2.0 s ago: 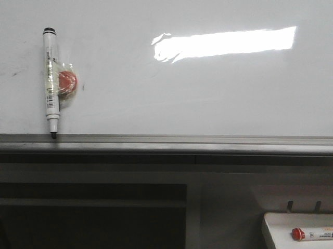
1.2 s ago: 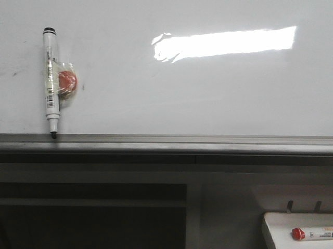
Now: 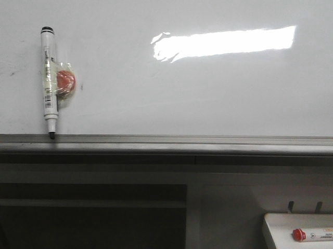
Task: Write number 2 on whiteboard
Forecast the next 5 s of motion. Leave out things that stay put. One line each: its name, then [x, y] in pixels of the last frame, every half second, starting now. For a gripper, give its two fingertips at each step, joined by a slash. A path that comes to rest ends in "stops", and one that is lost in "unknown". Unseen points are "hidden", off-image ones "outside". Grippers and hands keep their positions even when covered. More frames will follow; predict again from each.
black marker with taped red magnet: [55, 82] [55, 82] [55, 82] [64, 79] [91, 20] [96, 10] [94, 17] [90, 22] [90, 8] [113, 14] [133, 20]
left gripper: outside outside [76, 78]/[41, 91] [76, 107]/[65, 62] [92, 54]/[97, 24] [86, 47]/[96, 25] [74, 58]/[86, 36] [61, 64]/[75, 43] [35, 23]/[53, 2] outside outside
right gripper: outside outside outside outside outside outside [101, 4]/[72, 5] [96, 9]/[83, 2] outside outside [119, 18]/[100, 3]

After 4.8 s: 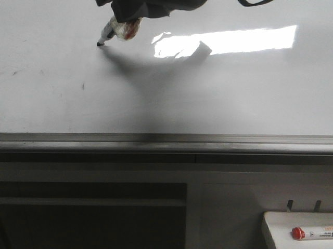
black marker with taped red magnet: [122, 25] [149, 12] [167, 15] [150, 77] [146, 99] [215, 78] [215, 24] hidden hidden hidden hidden
right gripper: [119, 18]/[100, 3] outside outside [148, 67]/[140, 29] [142, 91]/[128, 53] [214, 67]/[227, 20] [221, 11]/[229, 0] outside outside outside outside

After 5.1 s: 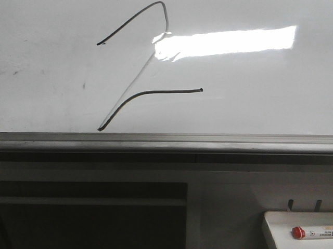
left gripper: outside outside [40, 29]/[20, 34] [43, 33]/[21, 38] [53, 25]/[12, 31] outside outside outside outside outside outside

